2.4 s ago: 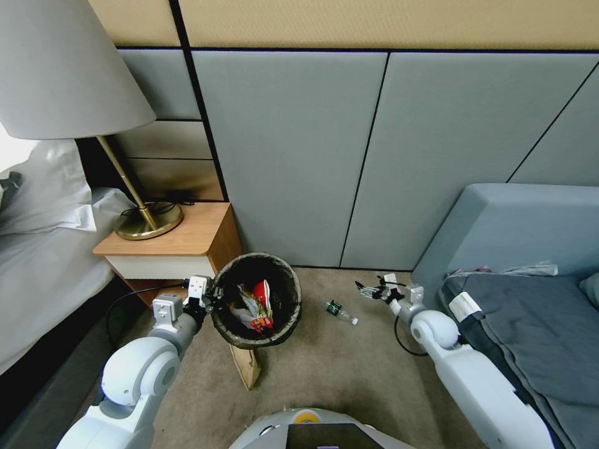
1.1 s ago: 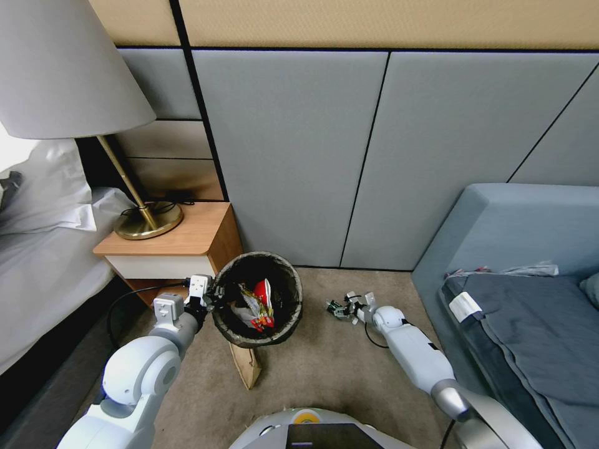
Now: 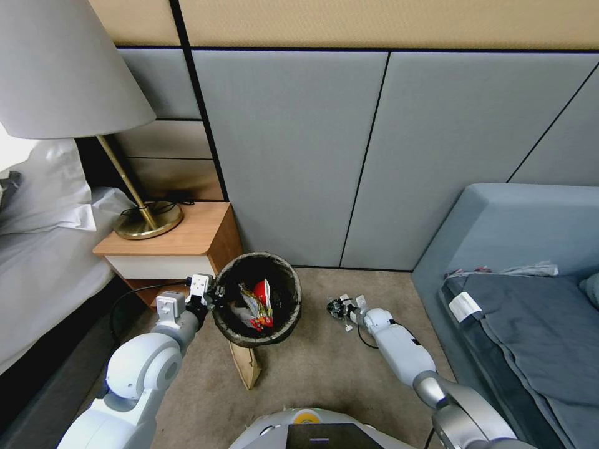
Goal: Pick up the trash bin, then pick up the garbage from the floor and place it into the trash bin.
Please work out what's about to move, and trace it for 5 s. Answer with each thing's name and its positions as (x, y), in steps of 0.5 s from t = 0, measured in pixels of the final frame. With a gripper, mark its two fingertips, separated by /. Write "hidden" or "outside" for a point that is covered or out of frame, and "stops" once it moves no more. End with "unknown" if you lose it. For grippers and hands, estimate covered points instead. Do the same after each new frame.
plastic bottle with green label: (341, 314) (342, 311) (360, 265) (324, 261) (287, 257) (257, 259) (257, 280) (261, 291) (265, 302) (267, 308) (266, 310)
robot's right gripper: (336, 306)/(327, 310) (336, 299)/(332, 301) (356, 249)/(351, 250) (327, 217)/(321, 219) (285, 221)/(279, 225) (254, 239)/(248, 243) (250, 269)/(242, 275) (265, 268)/(243, 284) (278, 244)/(249, 262) (340, 210)/(308, 217) (416, 242)/(380, 243)

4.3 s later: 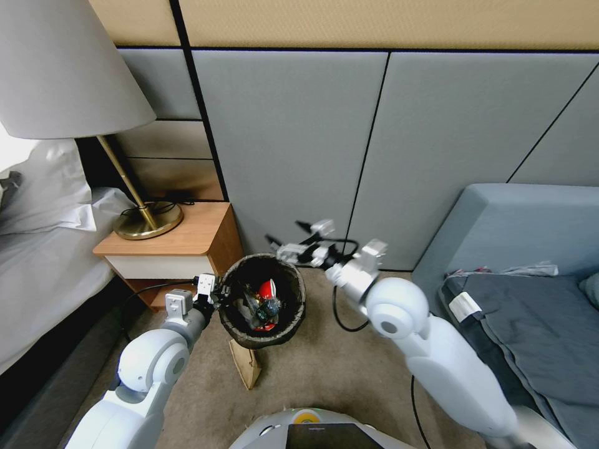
brown paper bag: (245, 363) (245, 363) (245, 363) (246, 363) (258, 358) (276, 352) (296, 348) (319, 350) (341, 353) (355, 357) (355, 357)
red and white wrapper: hidden hidden hidden hidden hidden (145, 442) (160, 421) (185, 394) (209, 369) (225, 360) (225, 360)
robot's right gripper: (301, 221)/(270, 234) (384, 217)/(350, 221) (431, 269)/(392, 269) (433, 284)/(392, 283) (433, 283)/(393, 281) (430, 283)/(391, 280) (428, 284)/(389, 281) (425, 284)/(387, 281) (420, 285)/(383, 283) (412, 287)/(376, 286) (376, 304)/(349, 300)

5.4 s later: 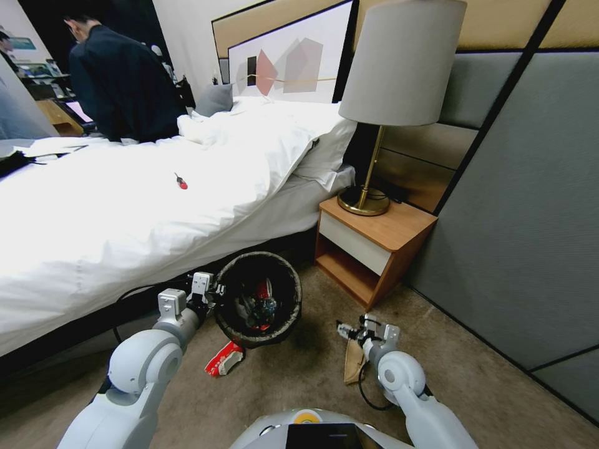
brown paper bag: (355, 357) (355, 357) (355, 357) (355, 357) (355, 357) (355, 357) (354, 357) (357, 347) (361, 326) (355, 276) (322, 252)
robot's right gripper: (359, 332)/(335, 326) (363, 343)/(339, 335) (371, 345)/(346, 336) (372, 352)/(348, 343) (372, 356)/(349, 347) (369, 357)/(348, 349) (361, 356)/(353, 352) (357, 352)/(357, 352) (369, 317)/(369, 317) (362, 268)/(362, 268) (322, 236)/(322, 236)

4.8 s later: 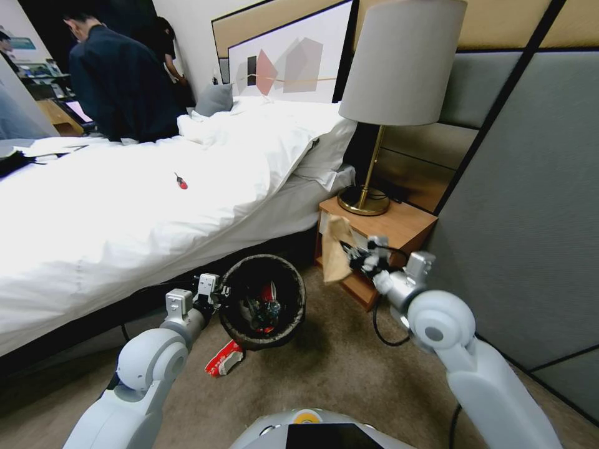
brown paper bag: (337, 249) (298, 256) (274, 268) (272, 289) (263, 296) (265, 305) (262, 307) (255, 310) (255, 310) (259, 311) (260, 311)
robot's right gripper: (339, 242)/(339, 242) (296, 241)/(296, 241) (272, 263)/(272, 263) (274, 279)/(274, 280) (277, 281)/(261, 289) (285, 270)/(257, 284) (313, 239)/(284, 251) (374, 222)/(341, 228) (418, 272)/(380, 276) (416, 296)/(377, 296) (419, 296)/(380, 295)

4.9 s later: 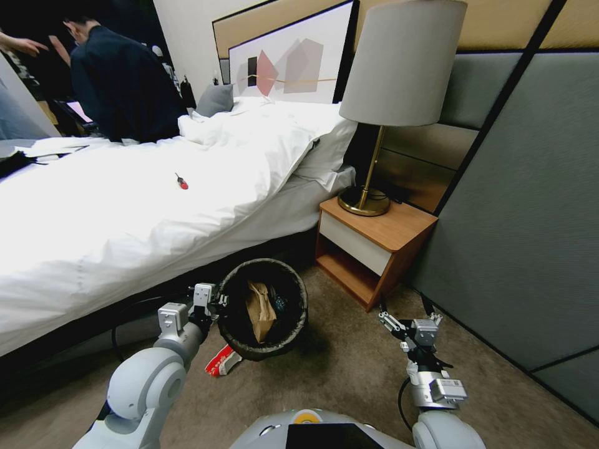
black lined trash bin: (263, 309) (263, 309) (264, 310) (264, 309) (264, 308) (263, 307) (262, 307) (258, 305) (250, 303) stops
plastic bottle with green label: (274, 306) (275, 306) (275, 306) (275, 305) (275, 304) (274, 303) (272, 301) (270, 300) (263, 296) stops
brown paper bag: (260, 311) (261, 311) (262, 311) (261, 311) (261, 310) (260, 309) (258, 308) (256, 306) (248, 304) stops
red and white wrapper: (225, 360) hidden hidden hidden hidden (323, 337) (342, 342) (357, 346) stops
robot's left gripper: (230, 287)/(231, 287) (231, 288)/(231, 288) (231, 288)/(232, 288) (231, 287)/(231, 287) (231, 287)/(231, 287) (230, 286)/(231, 286) (228, 284)/(228, 284) (226, 284)/(226, 284) (214, 283)/(215, 283) (210, 281)/(211, 281) (214, 277)/(215, 277)
robot's right gripper: (420, 295)/(380, 295) (420, 297)/(380, 297) (421, 299)/(382, 298) (422, 299)/(382, 298) (422, 300)/(382, 298) (421, 300)/(382, 299) (420, 299)/(381, 298) (407, 299)/(373, 302) (384, 290)/(358, 299) (372, 293)/(352, 305) (377, 304)/(360, 316)

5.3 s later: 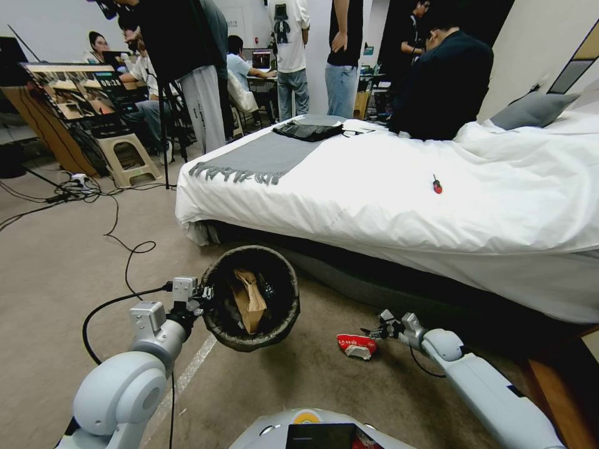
red and white wrapper: (357, 346) (357, 346) (357, 346) (355, 346) (355, 348) (356, 349) (357, 348) (359, 337) (351, 297) (335, 248) (304, 230)
robot's right gripper: (376, 315)/(361, 329) (367, 321)/(353, 337) (361, 327)/(348, 345) (356, 332)/(343, 350) (356, 337)/(344, 356) (357, 340)/(347, 356) (355, 343)/(351, 348) (356, 337)/(356, 337) (347, 284)/(347, 284) (328, 243)/(328, 243) (290, 225)/(290, 225)

